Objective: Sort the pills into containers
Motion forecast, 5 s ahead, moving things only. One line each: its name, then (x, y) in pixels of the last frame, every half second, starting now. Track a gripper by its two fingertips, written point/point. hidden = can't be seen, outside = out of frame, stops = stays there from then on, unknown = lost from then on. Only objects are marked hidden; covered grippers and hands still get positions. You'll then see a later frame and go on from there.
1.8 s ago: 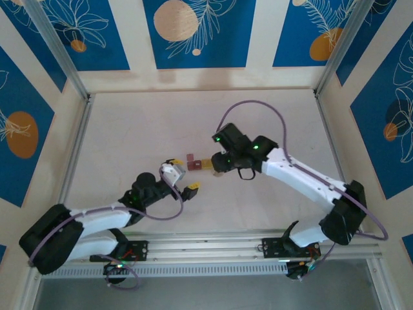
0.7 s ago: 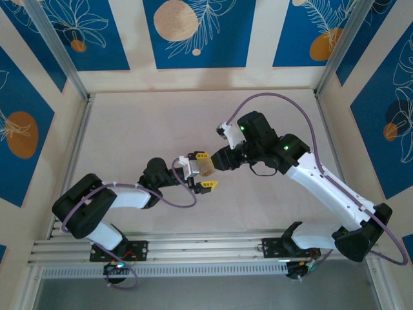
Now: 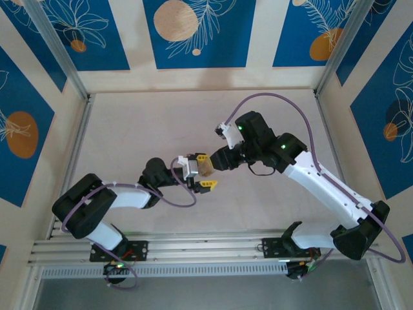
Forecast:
clear pill bottle: (206, 167) (206, 168) (206, 168) (206, 168) (207, 166) (206, 161) (203, 155) (200, 150) (199, 149) (200, 154) (201, 159)
robot's left gripper: (214, 161)/(217, 180) (214, 162)/(217, 178) (214, 164)/(217, 179) (214, 165)/(216, 177) (215, 163)/(217, 176) (213, 158)/(217, 170) (205, 147)/(212, 156) (201, 142)/(209, 150) (201, 140)/(209, 149) (203, 142)/(210, 151) (208, 155)/(210, 168)
robot's right gripper: (211, 161)/(218, 157) (211, 162)/(218, 158) (211, 162)/(218, 158) (211, 162)/(218, 158) (212, 160)/(219, 156) (210, 149)/(224, 143) (201, 126)/(218, 123) (197, 130)/(212, 128) (197, 131)/(210, 130) (199, 135)/(206, 133) (201, 157)/(204, 148)

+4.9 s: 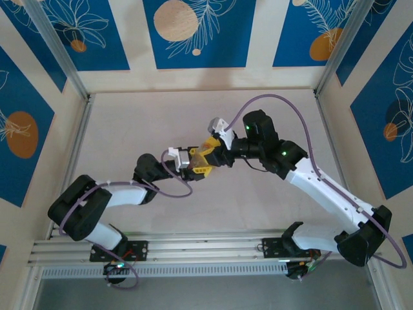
clear pill bottle: (201, 158) (200, 162) (199, 161) (193, 155) (186, 149) (183, 147) (185, 149) (189, 156) (190, 154) (188, 151) (186, 149)
round bottle cap: (209, 147) (208, 152) (207, 151) hidden hidden hidden hidden (198, 149) (197, 144) hidden hidden
robot's left gripper: (208, 153)/(211, 166) (209, 160)/(210, 173) (208, 158)/(209, 171) (195, 143)/(202, 154) (185, 139)/(194, 148) (185, 138)/(194, 147) (188, 143)/(196, 153) (197, 152)/(202, 165) (196, 149)/(201, 161) (189, 141)/(197, 151) (185, 139)/(194, 148)
robot's right gripper: (201, 154)/(204, 146) (205, 161)/(204, 151) (207, 163)/(207, 143) (189, 128)/(204, 118) (181, 129)/(198, 123) (181, 132)/(192, 128) (184, 141)/(189, 134) (192, 160)/(193, 146) (199, 153)/(203, 134) (188, 125)/(202, 119) (181, 134)/(191, 130)

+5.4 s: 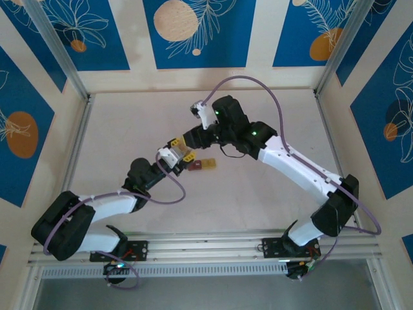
clear pill bottle: (184, 147) (192, 163) (193, 165) (190, 152) (185, 147) (183, 145) (183, 145) (194, 158) (195, 162) (183, 162) (174, 164)
round bottle cap: hidden (199, 153) (201, 158) (197, 143) hidden hidden hidden (201, 149) (208, 143) (218, 146) (225, 148)
robot's left gripper: (186, 141)/(194, 150) (200, 157)/(203, 170) (202, 159)/(204, 172) (196, 148)/(202, 159) (188, 140)/(196, 150) (185, 138)/(194, 147) (184, 138)/(193, 146) (198, 150)/(204, 162) (201, 155)/(206, 167) (180, 151)/(188, 160) (172, 167)/(181, 174)
robot's right gripper: (183, 138)/(189, 134) (193, 163)/(193, 153) (195, 172)/(194, 151) (199, 144)/(210, 124) (183, 129)/(201, 122) (180, 134)/(196, 129) (181, 134)/(189, 131) (196, 157)/(197, 147) (202, 150)/(202, 139) (213, 146)/(219, 138) (218, 153)/(225, 147)

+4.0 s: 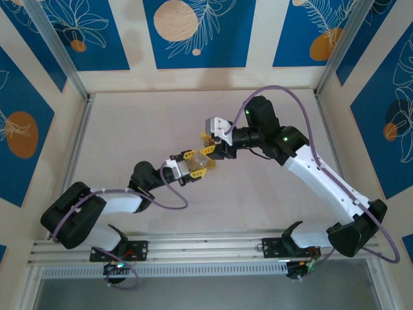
clear pill bottle: (196, 162) (183, 162) (174, 164) (178, 169) (181, 172) (184, 172) (186, 171) (187, 170) stops
round bottle cap: (208, 143) (218, 146) (225, 148) stops
robot's left gripper: (201, 155)/(205, 167) (179, 151)/(188, 160) (172, 167)/(181, 174) (173, 175)/(182, 181) (176, 179)/(184, 185) (179, 178)/(187, 184) stops
robot's right gripper: (202, 150)/(202, 139) (213, 146)/(219, 138) (218, 153)/(225, 147) (220, 153)/(226, 148) stops

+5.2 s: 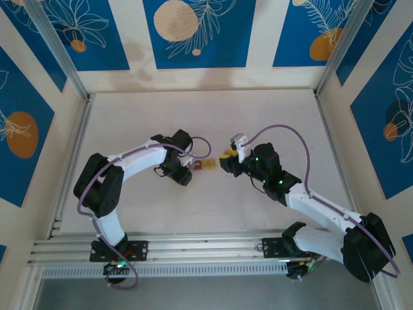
clear pill bottle: (187, 168) (185, 165) (169, 160) (173, 165) (178, 170) (182, 170) (185, 169) (187, 167) (180, 163) (166, 155) (172, 161)
robot's left gripper: (176, 177)/(185, 182) (176, 173)/(184, 178) (170, 159)/(178, 168) (171, 152)/(180, 160) (172, 176)/(181, 181) (175, 181)/(184, 186) (177, 180)/(186, 184) (178, 177)/(186, 182) (176, 169)/(185, 175) (165, 152)/(175, 162) (170, 157)/(179, 164)

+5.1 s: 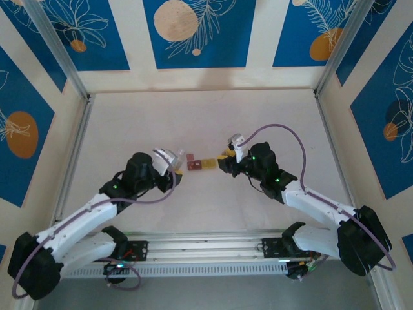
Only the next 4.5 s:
clear pill bottle: (175, 163) (182, 171) (184, 170) (185, 169) (185, 166) (185, 165) (184, 164) (183, 163) stops
robot's left gripper: (172, 165)/(180, 172) (179, 183)/(187, 187) (179, 182)/(188, 185) (178, 182)/(187, 186) (179, 180)/(187, 183) (178, 178)/(187, 182) (177, 176)/(186, 179) (176, 176)/(185, 180) (177, 176)/(185, 180) (176, 172)/(184, 176)

